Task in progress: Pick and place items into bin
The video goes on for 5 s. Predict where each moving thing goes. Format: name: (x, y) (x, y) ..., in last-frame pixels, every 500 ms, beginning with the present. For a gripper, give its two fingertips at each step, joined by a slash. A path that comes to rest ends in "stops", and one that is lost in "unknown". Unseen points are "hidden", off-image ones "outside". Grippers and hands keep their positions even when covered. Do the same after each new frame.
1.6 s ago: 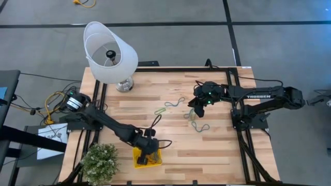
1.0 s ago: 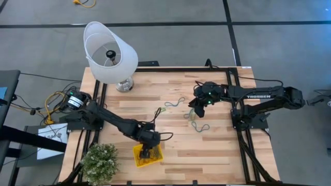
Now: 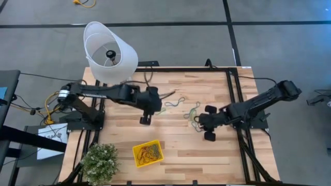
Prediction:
teal rubber band: (200, 127) hidden hidden hidden hidden (154, 151) stops
robot's left gripper: (158, 109)/(157, 110) (161, 105)/(161, 106) (162, 104)/(162, 106) (164, 103)/(164, 105) (166, 101)/(166, 102) (163, 98)/(163, 100) (163, 98)/(163, 100) (163, 98)/(163, 100) (163, 99)/(163, 100) (162, 96)/(162, 98) (165, 89)/(165, 90)
robot's right gripper: (201, 127)/(201, 125) (199, 132)/(199, 130) (198, 132)/(199, 129) (188, 132)/(188, 132) (161, 140)/(161, 140) (153, 152)/(153, 152) (151, 153)/(150, 150) (165, 146)/(165, 144) (158, 143)/(158, 143) (169, 133)/(169, 133) (206, 89)/(206, 88)

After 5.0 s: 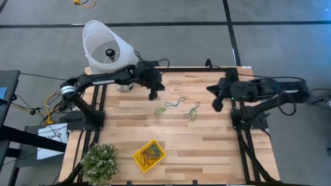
blue rubber band: (175, 102) (175, 102) (175, 102) (175, 102) (175, 102) (169, 117) (158, 141) (155, 152) stops
robot's left gripper: (165, 89)/(165, 90) (174, 100)/(174, 103) (177, 101)/(178, 106) (175, 102)/(177, 107) (173, 105)/(174, 106) (171, 114)/(171, 114) (154, 136)/(154, 136) (151, 149)/(151, 149) (151, 149)/(151, 151) (155, 144)/(154, 149) (156, 142)/(155, 146)
robot's right gripper: (206, 89)/(206, 88) (205, 99)/(205, 99) (201, 99)/(201, 99) (200, 101)/(200, 100) (200, 101)/(200, 100) (200, 101)/(200, 100) (200, 101)/(200, 100) (199, 100)/(199, 100) (200, 102)/(200, 101) (196, 106)/(196, 104) (197, 107)/(198, 105)

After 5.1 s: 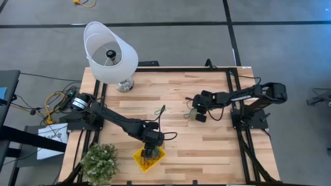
blue rubber band: (192, 111) (192, 111) (191, 111) (189, 111) (182, 112) (171, 136) (157, 149) (153, 151) stops
robot's left gripper: (156, 142)/(155, 146) (156, 142)/(155, 146) (156, 142)/(155, 146) (156, 142)/(155, 146) (156, 142)/(155, 146) (154, 125)/(153, 129) (153, 110)/(153, 114) (153, 110)/(152, 115) (153, 104)/(153, 109) (151, 105)/(151, 109) (162, 108)/(163, 112)
robot's right gripper: (197, 108)/(198, 107) (195, 108)/(196, 106) (194, 108)/(195, 106) (194, 108)/(194, 108) (185, 106)/(185, 106) (174, 133)/(174, 133) (155, 149)/(155, 149) (155, 148)/(155, 146) (170, 137)/(169, 134) (197, 102)/(198, 99) (199, 111)/(200, 108)

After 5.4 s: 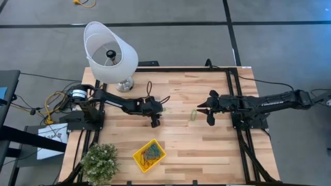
green rubber band: (160, 111) (160, 111) (160, 111) (156, 128) (151, 144) (147, 158) hidden (144, 158) stops
green rubber band: (193, 115) (193, 115) (193, 115) (193, 115) (193, 115) (193, 115) (193, 115) (193, 115) (192, 116) (184, 118) (169, 137)
robot's left gripper: (161, 112)/(162, 115) (159, 111)/(160, 114) (160, 112)/(160, 112) (160, 128)/(160, 128) (147, 154)/(147, 154) (145, 158)/(145, 158) (141, 157)/(141, 159) (142, 155)/(142, 158) (142, 155)/(142, 158) (143, 154)/(142, 157) (142, 127)/(143, 130)
robot's right gripper: (197, 110)/(197, 107) (196, 111)/(196, 108) (194, 111)/(194, 108) (193, 111)/(194, 108) (193, 111)/(194, 108) (193, 111)/(193, 108) (193, 113)/(194, 110) (194, 112)/(196, 109) (193, 112)/(194, 110) (182, 117)/(182, 117) (167, 132)/(167, 132)

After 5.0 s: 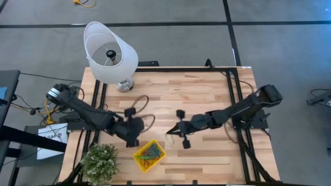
green rubber band: (169, 137) (147, 154) (143, 156) stops
robot's left gripper: (142, 127)/(143, 130) (143, 106)/(144, 109) (143, 106)/(144, 109) (132, 102)/(133, 105) (119, 104)/(120, 107) (130, 114)/(130, 117) (127, 106)/(127, 108) (129, 107)/(129, 109) stops
robot's right gripper: (167, 132)/(167, 132) (147, 153)/(147, 153) (140, 159)/(139, 156) (160, 147)/(159, 143) (195, 120)/(195, 116) (207, 121)/(207, 117) (213, 118)/(212, 114) (210, 116)/(209, 113) stops

